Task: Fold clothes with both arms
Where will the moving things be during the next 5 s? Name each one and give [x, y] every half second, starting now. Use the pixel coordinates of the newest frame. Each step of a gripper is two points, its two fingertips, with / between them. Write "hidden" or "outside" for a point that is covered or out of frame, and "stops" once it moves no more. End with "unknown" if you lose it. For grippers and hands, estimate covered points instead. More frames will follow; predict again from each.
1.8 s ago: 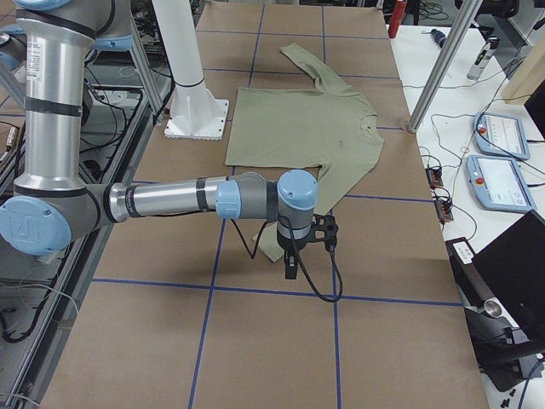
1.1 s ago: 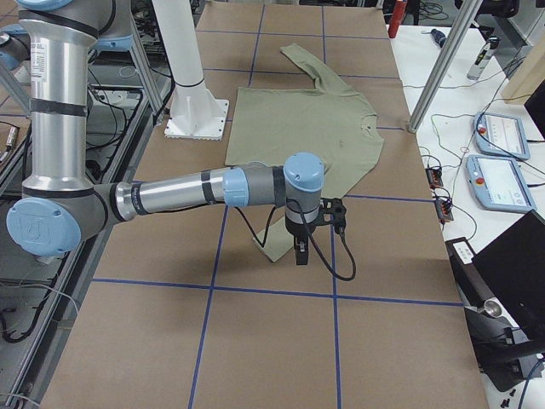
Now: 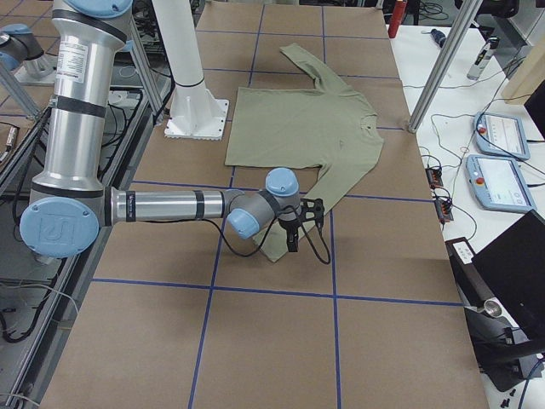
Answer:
olive green long-sleeve shirt: [308, 136] [308, 136] [308, 136] [308, 136] [308, 136] [309, 134] [309, 133] [309, 129] [309, 126] stops
robot's right gripper: [296, 225]/[296, 248] [289, 241]/[287, 264] [279, 248]/[277, 267] [275, 250]/[274, 266] [273, 255]/[273, 256] [275, 244]/[275, 244] [296, 188]/[296, 188] [322, 122]/[322, 123] [350, 74]/[350, 74] [351, 63]/[351, 63] [341, 72]/[341, 72]

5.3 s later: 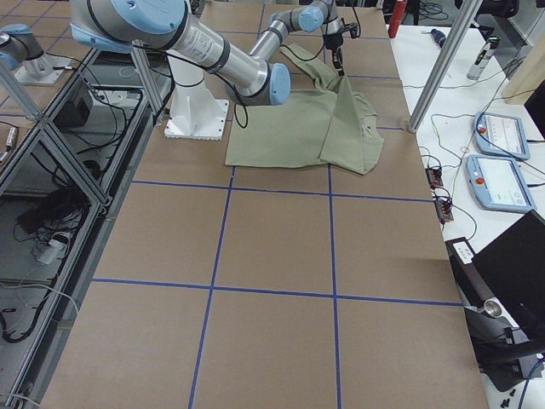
robot's left gripper: outside outside outside outside/[324, 6] [309, 22]/[306, 27] [300, 35]/[299, 39] [297, 40]/[296, 43] [295, 43]/[294, 46] stops
robot's right gripper: [342, 76]/[342, 77] [346, 69]/[345, 76] [357, 70]/[357, 81] [372, 91]/[374, 105] [370, 125]/[374, 142] [360, 136]/[364, 154] stops

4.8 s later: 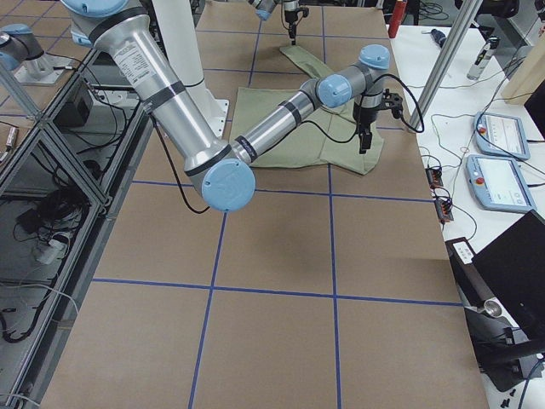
robot's left gripper: [293, 46]/[293, 47] [291, 46]/[291, 46] [295, 43]/[295, 43] [312, 44]/[312, 44] [332, 45]/[332, 45] [353, 57]/[353, 57] [346, 95]/[347, 95] [337, 115]/[337, 115] [338, 124]/[340, 125] [338, 120]/[345, 126] [330, 102]/[333, 109]
robot's right gripper: [358, 135]/[362, 153] [359, 135]/[362, 153] [359, 136]/[363, 154] [359, 137]/[363, 155] [359, 137]/[363, 155] [359, 137]/[363, 155] [359, 137]/[363, 155] [359, 137]/[363, 156] [359, 137]/[362, 155] [358, 137]/[362, 155] [335, 135]/[337, 152]

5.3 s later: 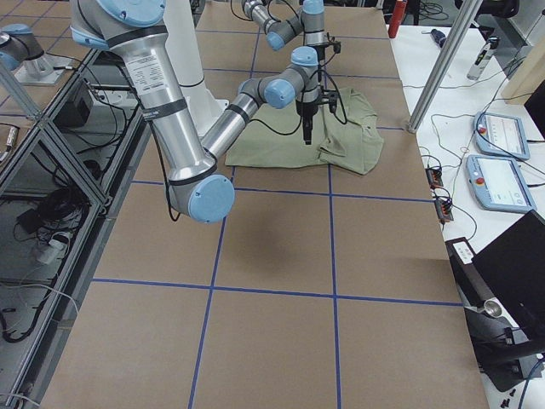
robot's left gripper: [318, 88]/[319, 93] [296, 70]/[296, 72] [269, 70]/[268, 71] [255, 76]/[256, 77] [250, 84]/[251, 86] [246, 86]/[247, 89] [244, 88]/[245, 91] stops
robot's right gripper: [311, 128]/[311, 145] [276, 121]/[271, 139] [257, 119]/[249, 137] [253, 124]/[245, 143] stops

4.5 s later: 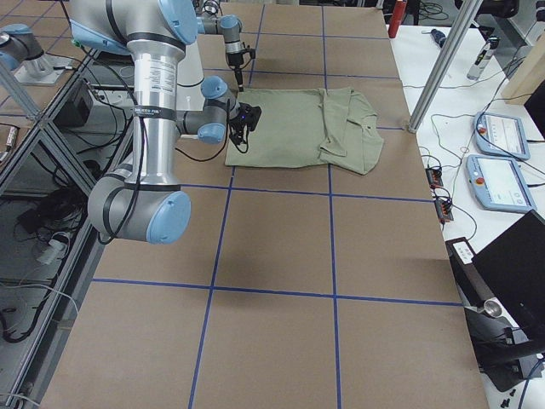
robot's left gripper: [241, 90]/[241, 93] [241, 91]/[241, 92] [241, 86]/[241, 86] [242, 78]/[242, 78] stops
robot's right gripper: [253, 124]/[245, 143] [253, 126]/[245, 145] [252, 138]/[243, 156] [246, 145]/[234, 161] [239, 152]/[228, 166] [237, 154]/[226, 168] [236, 154]/[227, 165] [236, 155]/[228, 165] [234, 157]/[226, 168] [233, 159]/[228, 166] [230, 159]/[229, 160]

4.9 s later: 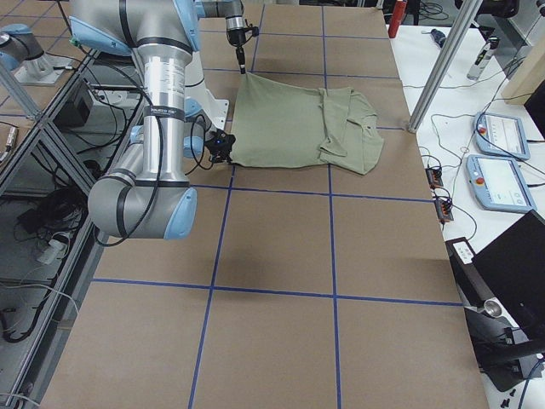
olive green long-sleeve shirt: [304, 126] [304, 125] [304, 123] [306, 122] [311, 124] [317, 125] [320, 126] stops
robot's left gripper: [243, 75]/[243, 75] [233, 57]/[233, 57] [241, 44]/[241, 44] [269, 58]/[268, 58] [299, 56]/[299, 56] [328, 62]/[328, 62] [339, 77]/[339, 77] [342, 83]/[342, 84] [342, 84]/[342, 84] [342, 82]/[342, 86] [337, 72]/[335, 80]
robot's right gripper: [230, 162]/[230, 162] [224, 139]/[224, 140] [237, 116]/[237, 116] [267, 118]/[267, 119] [291, 117]/[290, 117] [323, 126]/[322, 127] [343, 146]/[343, 147] [352, 160]/[352, 160] [352, 163]/[352, 164] [352, 161]/[351, 167] [356, 152]/[354, 167]

